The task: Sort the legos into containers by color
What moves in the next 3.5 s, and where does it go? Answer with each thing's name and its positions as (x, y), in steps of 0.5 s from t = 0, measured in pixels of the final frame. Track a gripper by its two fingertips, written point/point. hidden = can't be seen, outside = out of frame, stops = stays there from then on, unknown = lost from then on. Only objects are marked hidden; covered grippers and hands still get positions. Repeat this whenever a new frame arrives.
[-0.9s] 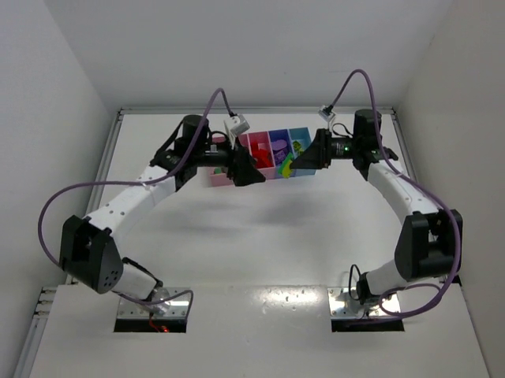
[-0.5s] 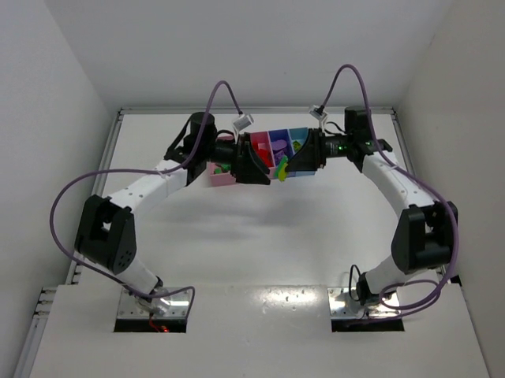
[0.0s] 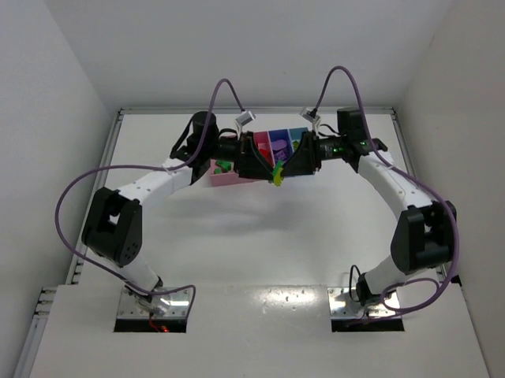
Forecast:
green lego brick: (275, 171) (274, 172) (251, 150) (229, 139) (232, 165) stops
lime rounded lego brick: (279, 177) (277, 179) (288, 179) (293, 174) (300, 158) (300, 139) (298, 147) (299, 151)
robot's left gripper: (273, 170)/(273, 177) (274, 170)/(274, 173) (253, 151)/(254, 153) (227, 138)/(234, 139) (220, 151)/(239, 153) (219, 124)/(241, 129) (207, 134)/(231, 138) (194, 143)/(218, 146)
robot's right gripper: (280, 173)/(280, 170) (278, 174)/(278, 171) (289, 175)/(289, 172) (295, 171)/(296, 168) (300, 158)/(303, 157) (302, 132)/(308, 131) (298, 143)/(305, 142) (292, 142)/(309, 138)

